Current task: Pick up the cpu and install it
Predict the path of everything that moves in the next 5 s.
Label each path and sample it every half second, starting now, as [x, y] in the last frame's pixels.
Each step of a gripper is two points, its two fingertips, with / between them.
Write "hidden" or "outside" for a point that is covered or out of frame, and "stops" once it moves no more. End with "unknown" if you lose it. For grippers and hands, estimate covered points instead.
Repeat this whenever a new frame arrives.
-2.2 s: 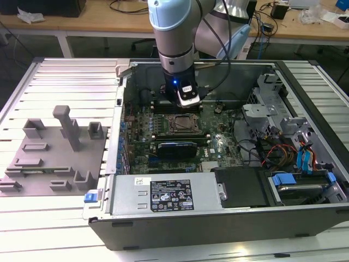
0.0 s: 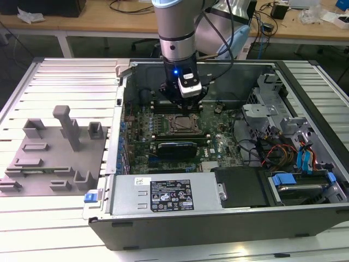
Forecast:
gripper: [188, 115]/[187, 115] [182, 116]/[181, 116] [178, 116]/[178, 116] [183, 116]/[183, 116] [185, 116]/[185, 116] [185, 116]/[185, 116] [186, 119]/[186, 119] stops

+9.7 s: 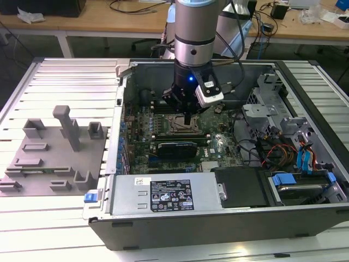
gripper: [188, 124]/[188, 124] [188, 127]/[188, 127] [188, 128]/[188, 128] [185, 129]/[185, 129] [182, 129]/[182, 129] [181, 130]/[181, 130] [181, 131]/[180, 131] [178, 132]/[178, 132] [178, 134]/[178, 134] [178, 134]/[178, 134] [175, 134]/[175, 134]

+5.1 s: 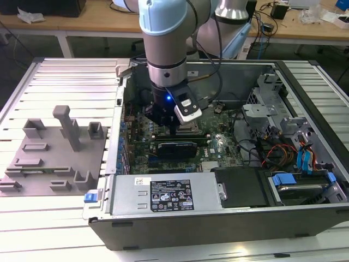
gripper: [174, 134]/[174, 134] [173, 135]/[173, 135] [171, 133]/[171, 133] [171, 133]/[171, 133] [171, 133]/[170, 133] [170, 132]/[170, 132] [169, 131]/[168, 131] [168, 131]/[168, 131] [169, 123]/[169, 123] [171, 125]/[170, 125] [177, 127]/[177, 127]

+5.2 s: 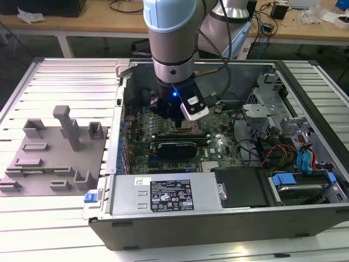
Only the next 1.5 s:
gripper: [179, 126]/[179, 126] [181, 123]/[180, 123] [183, 121]/[183, 121] [186, 120]/[186, 120]

